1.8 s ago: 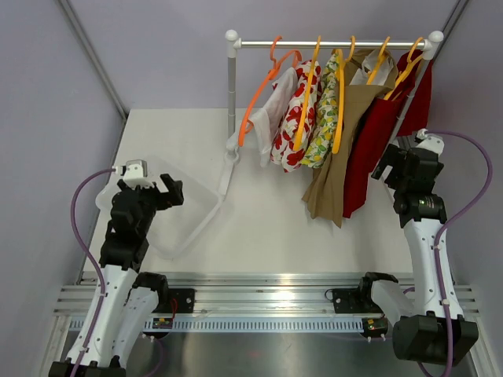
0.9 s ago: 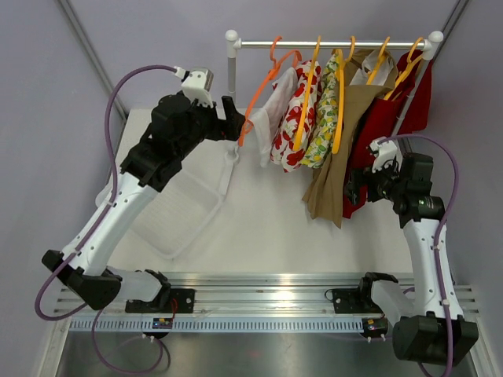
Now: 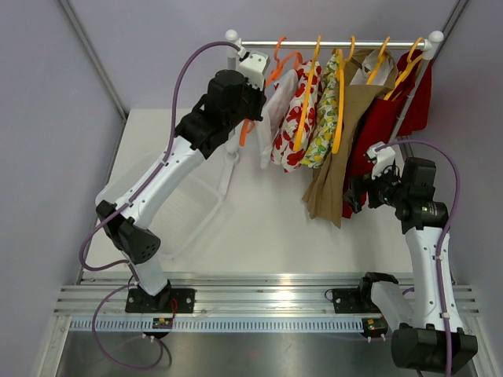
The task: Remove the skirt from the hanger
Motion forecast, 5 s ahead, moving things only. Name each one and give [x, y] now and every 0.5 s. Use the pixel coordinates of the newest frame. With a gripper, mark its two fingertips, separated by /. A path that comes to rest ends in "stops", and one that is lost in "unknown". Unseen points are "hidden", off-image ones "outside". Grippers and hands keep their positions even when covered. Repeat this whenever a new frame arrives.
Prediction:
orange hanger: [267, 88] [257, 83] [234, 112] [219, 135] [218, 148] [206, 159] [186, 161] [215, 156] [242, 116] [253, 89] [251, 89]
white skirt: [273, 117] [271, 110] [251, 138] [238, 160] [238, 170] [243, 176] [275, 212] [271, 221] [266, 219] stops
robot's left gripper: [263, 97]/[265, 98] [251, 87]/[253, 88] [220, 119]/[222, 119] [214, 159]/[215, 159] [211, 163]/[212, 162] [202, 168]/[203, 168] [174, 177]/[177, 177] [204, 171]/[206, 172] [236, 126]/[238, 126] [249, 92]/[251, 92] [238, 97]/[258, 99]
robot's right gripper: [344, 196]/[368, 183] [345, 195]/[368, 175] [322, 187]/[332, 164] [241, 192]/[251, 167] [229, 197]/[236, 185] [250, 175]/[250, 175] [275, 186]/[275, 186] [272, 210]/[273, 189] [301, 217]/[303, 189] [305, 218]/[308, 192] [311, 215]/[315, 190]

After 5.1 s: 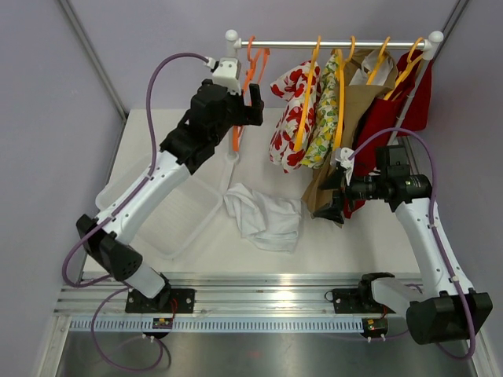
white skirt: [265, 218] [265, 218] [265, 218] [262, 217] [236, 212] [171, 191] [152, 198] [152, 205] stops
robot's left gripper: [232, 99]/[261, 102] [213, 174]/[237, 191] [239, 225]/[264, 215] [253, 217]/[254, 216] [222, 185]/[223, 185] [153, 143]/[155, 143] [147, 173]/[177, 167] [166, 181]/[194, 181] [174, 188]/[200, 189] [177, 188]/[202, 189] [189, 185]/[212, 191]
robot's right gripper: [314, 213]/[318, 188] [323, 208]/[330, 183] [326, 207]/[334, 183] [326, 208]/[334, 183] [326, 208]/[334, 183] [327, 208]/[335, 183] [327, 209]/[335, 184] [316, 181]/[325, 153] [288, 106]/[316, 103] [301, 103]/[314, 103] [308, 93]/[309, 93]

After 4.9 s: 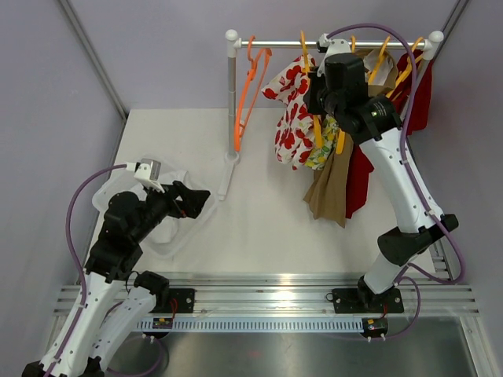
orange hanger: [250, 93] [253, 92] [256, 91] [258, 91] [260, 91] [259, 91] [257, 91] [257, 92] [258, 92] [258, 92] [244, 91]
red floral skirt: [293, 112] [288, 142] [282, 172] [278, 169] [280, 168] [268, 199] [250, 238] [262, 239] [269, 234] stops
yellow hanger: [310, 90] [304, 118] [297, 147] [294, 150] [301, 150] [306, 135] [310, 115] [294, 92] [273, 89] [269, 92] [256, 91]
robot's left gripper: [185, 187]/[209, 191] [210, 187]/[230, 201] [242, 194]/[262, 216] [279, 193]/[299, 210] [279, 193]/[279, 193] [234, 194]/[234, 195] [258, 201]/[258, 201] [263, 197]/[283, 219] [246, 210]/[266, 234] [261, 218]/[276, 243] [283, 228]/[297, 242]
robot's right gripper: [308, 98]/[309, 98] [301, 100]/[302, 100] [301, 155]/[301, 155] [300, 159]/[301, 159] [309, 159]/[310, 159] [316, 155]/[317, 154] [318, 136]/[319, 136] [301, 99]/[301, 99] [271, 101]/[273, 101] [289, 144]/[309, 121] [322, 180]/[338, 155]

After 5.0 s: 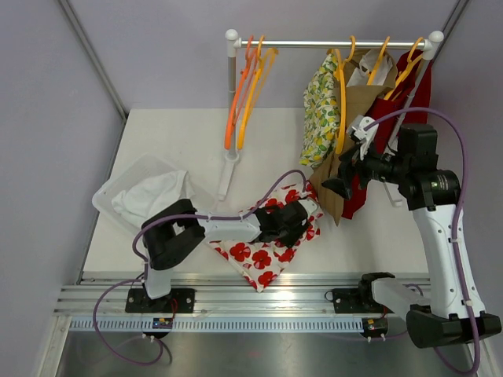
orange hanger: [242, 91] [244, 86] [247, 87] [246, 88] [243, 88] [247, 91] [253, 92] [255, 92] [255, 92] [258, 90] [259, 89]
red floral skirt: [266, 235] [266, 233] [194, 202] [165, 202] [151, 204] stops
yellow hanger: [255, 91] [255, 89] [259, 88] [258, 89] [255, 90] [259, 91] [262, 92] [265, 92] [268, 91] [272, 90] [271, 88]
lemon print skirt: [321, 112] [321, 112] [321, 112] [321, 112] [321, 112] [321, 112] [323, 113] [320, 122] [314, 135] [307, 149] [302, 166]
yellow hanger: [340, 94] [340, 94] [340, 94] [340, 94] [340, 94] [340, 94] [341, 94] [337, 102] [331, 113] [325, 126] [322, 147]
robot's left gripper: [286, 231]/[294, 239] [267, 220]/[268, 220] [160, 152]/[160, 152] [124, 153]/[125, 153] [166, 196]/[185, 192] [146, 180]/[174, 175] [149, 189]/[177, 184] [163, 187]/[188, 187] [205, 191]/[225, 206] [263, 197]/[282, 220] [305, 193]/[317, 203]
robot's right gripper: [323, 182]/[339, 158] [329, 189]/[346, 167] [336, 183]/[353, 165] [336, 182]/[353, 164] [337, 175]/[352, 155] [314, 117]/[336, 101] [331, 98]/[361, 99] [338, 94]/[340, 94] [331, 81]/[334, 81] [323, 129]/[325, 128] [320, 149]/[321, 149]

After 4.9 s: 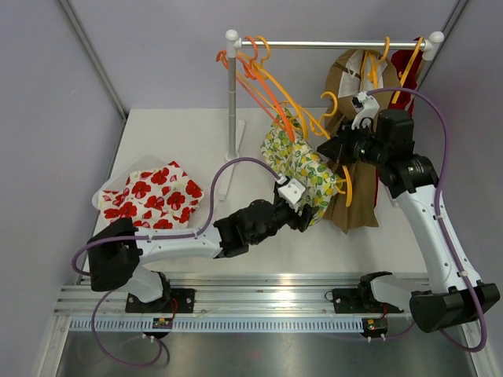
orange hanger: [259, 89] [261, 86] [258, 87] [259, 89] [260, 90] [251, 92] [247, 92] [242, 88] [243, 87] [245, 90] [249, 92]
yellow hanger: [271, 88] [273, 86] [271, 87] [272, 88] [273, 88] [261, 91] [257, 92] [252, 88] [253, 87] [253, 89] [258, 92]
lemon print skirt: [303, 166] [301, 165] [269, 199] [235, 238] [240, 241] [240, 241] [240, 241] [238, 240] [191, 197] [143, 192] [154, 206]
yellow hanger: [322, 147] [325, 149] [341, 151] [339, 123] [310, 88] [291, 89] [280, 92] [267, 88] [266, 87] [267, 89] [271, 92]
robot's left gripper: [301, 191]/[318, 206] [302, 195]/[302, 196] [234, 184]/[234, 184] [264, 210]/[265, 211] [246, 204]/[267, 228] [238, 215]/[258, 237] [258, 228]/[274, 253] [267, 247]/[267, 247] [191, 177]/[191, 177] [139, 162]/[140, 162] [160, 190]/[161, 190]
robot's right gripper: [319, 148]/[321, 148] [326, 149]/[328, 149] [340, 153]/[342, 153] [337, 125]/[339, 125] [302, 91]/[304, 90] [275, 95]/[284, 90] [310, 150]/[331, 123] [328, 183]/[347, 161] [331, 191]/[352, 173] stops

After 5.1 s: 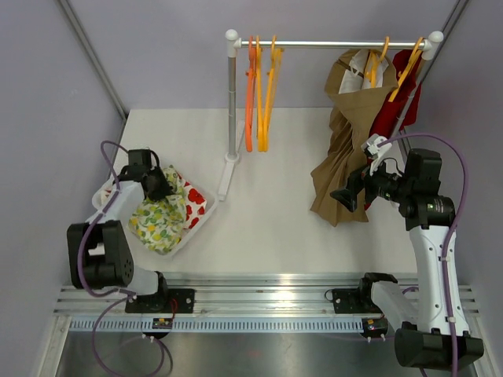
yellow hanger: [272, 93] [277, 92] [284, 89] [284, 88] [282, 89] [281, 91] [280, 92] [276, 93] [274, 93] stops
tan pleated skirt: [351, 138] [351, 138] [351, 138] [351, 139] [351, 140] [355, 139] [357, 146] [360, 175] [363, 224] [362, 230] [343, 235]
yellow hanger: [373, 85] [373, 85] [373, 85] [373, 84] [373, 83] [371, 82] [368, 90] [361, 125] [346, 193] [340, 211] [342, 214]
robot's left gripper: [171, 193]/[171, 193] [150, 178]/[174, 166] [144, 178]/[169, 169] [146, 181]/[171, 172] [148, 180]/[173, 174] [152, 172]/[178, 171] [165, 171]/[188, 175] [212, 178]/[233, 193] [255, 210]/[275, 221] [278, 216]/[301, 223] [290, 206]/[290, 206]
robot's right gripper: [332, 193]/[350, 174] [342, 161]/[365, 137] [371, 72]/[402, 74] [361, 61]/[382, 62] [376, 59]/[376, 59] [372, 58]/[373, 58] [374, 59]/[375, 59] [357, 103]/[357, 102] [338, 183]/[339, 183] [328, 200]/[328, 199] [323, 206]/[323, 206]

